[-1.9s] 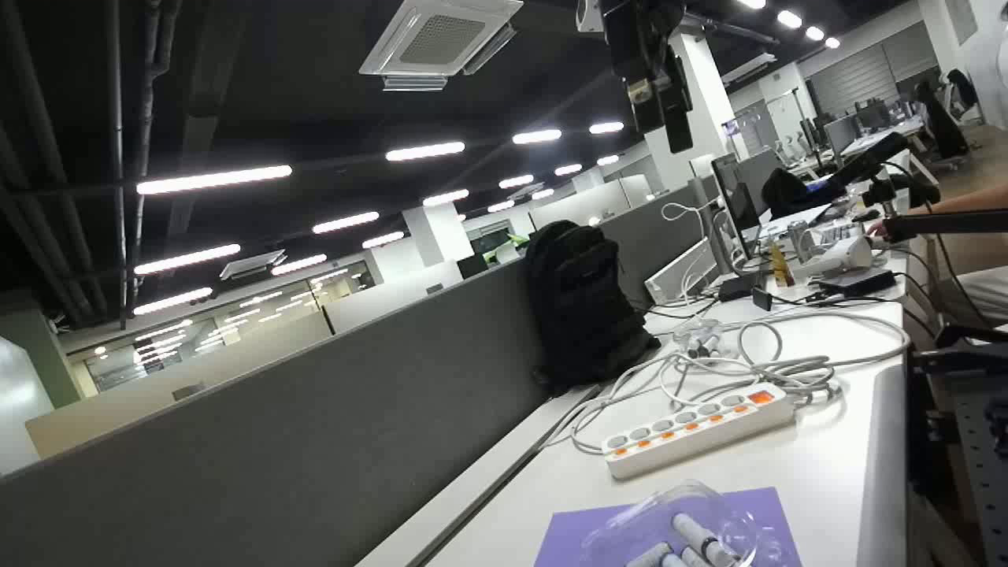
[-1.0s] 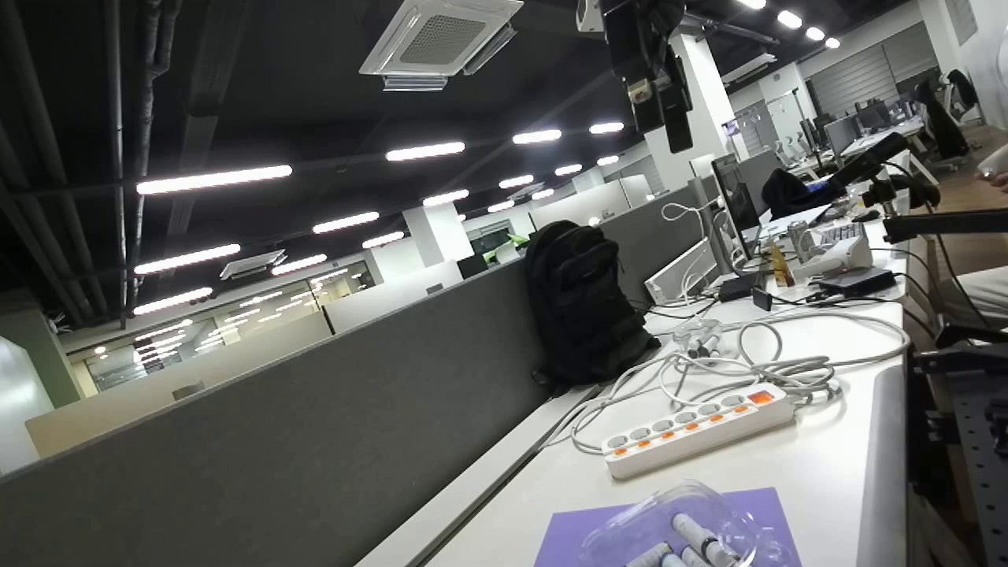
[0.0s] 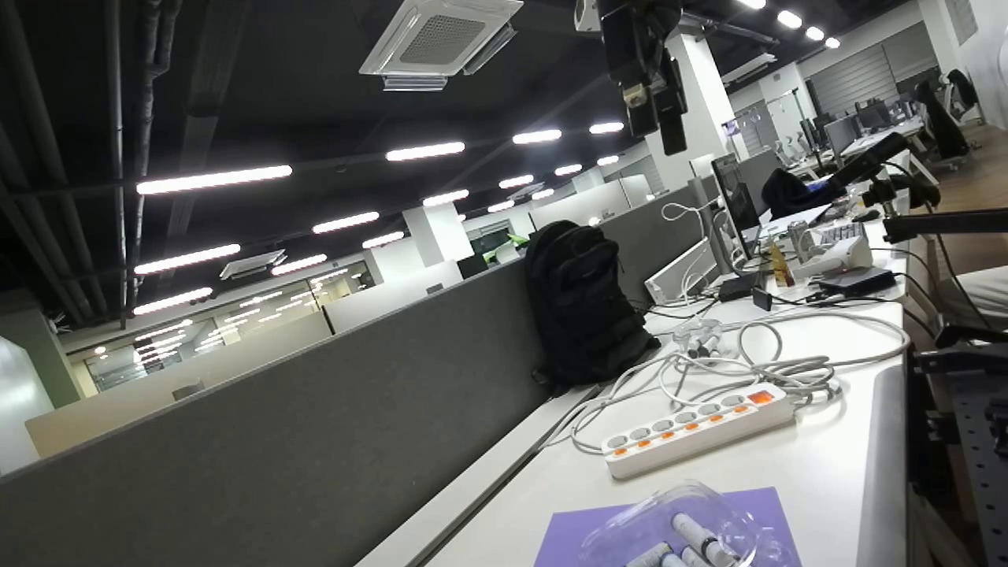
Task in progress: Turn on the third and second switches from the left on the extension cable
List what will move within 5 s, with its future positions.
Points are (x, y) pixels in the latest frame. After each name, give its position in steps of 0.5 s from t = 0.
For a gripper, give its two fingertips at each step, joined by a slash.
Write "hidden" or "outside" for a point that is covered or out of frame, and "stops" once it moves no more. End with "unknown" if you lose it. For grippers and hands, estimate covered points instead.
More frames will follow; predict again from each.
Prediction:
gripper: (670, 153)/(644, 136) (639, 200)/(605, 202) (656, 258)/(624, 277) (666, 301)/(637, 324) (656, 338)/(641, 351) (644, 373)/(644, 373) (640, 375)/(639, 375) (652, 392)/(652, 392) (672, 419)/(672, 419) (671, 435)/(671, 435) (659, 436)/(659, 437)

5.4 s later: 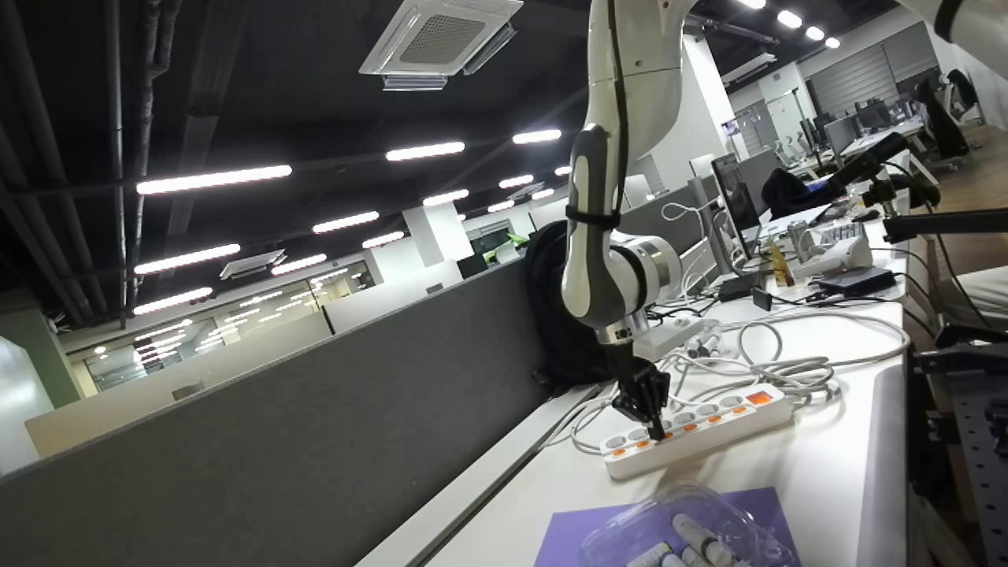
gripper: (658, 436)/(657, 436) (657, 434)/(657, 435) (657, 434)/(657, 435) (665, 430)/(664, 430) (664, 429)/(664, 429) (649, 434)/(649, 434) (639, 426)/(639, 426) (642, 426)/(641, 427) stops

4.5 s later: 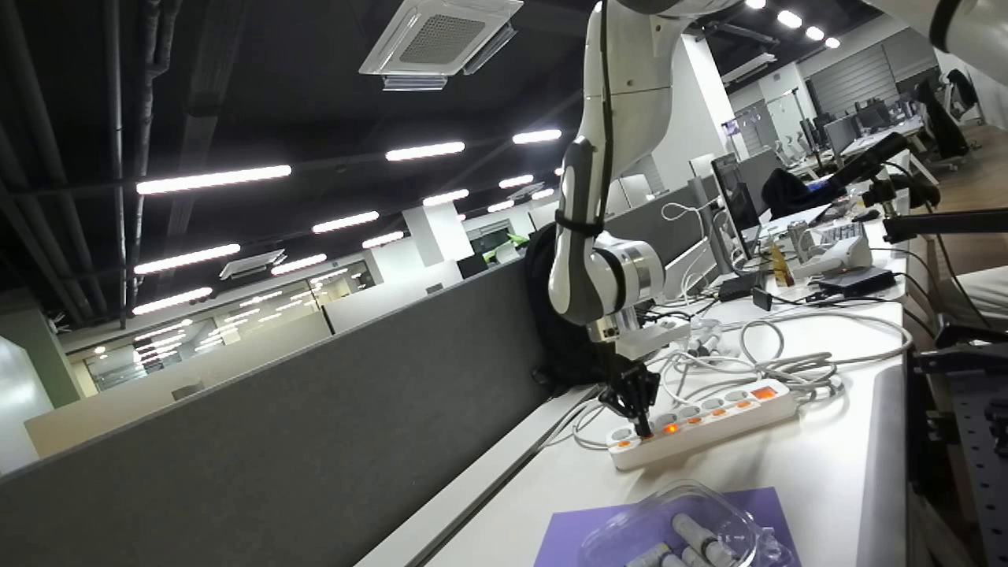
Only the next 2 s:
gripper: (644, 433)/(644, 433) (644, 433)/(643, 434) (642, 434)/(642, 434) (641, 435)/(641, 435) (635, 451)/(634, 452)

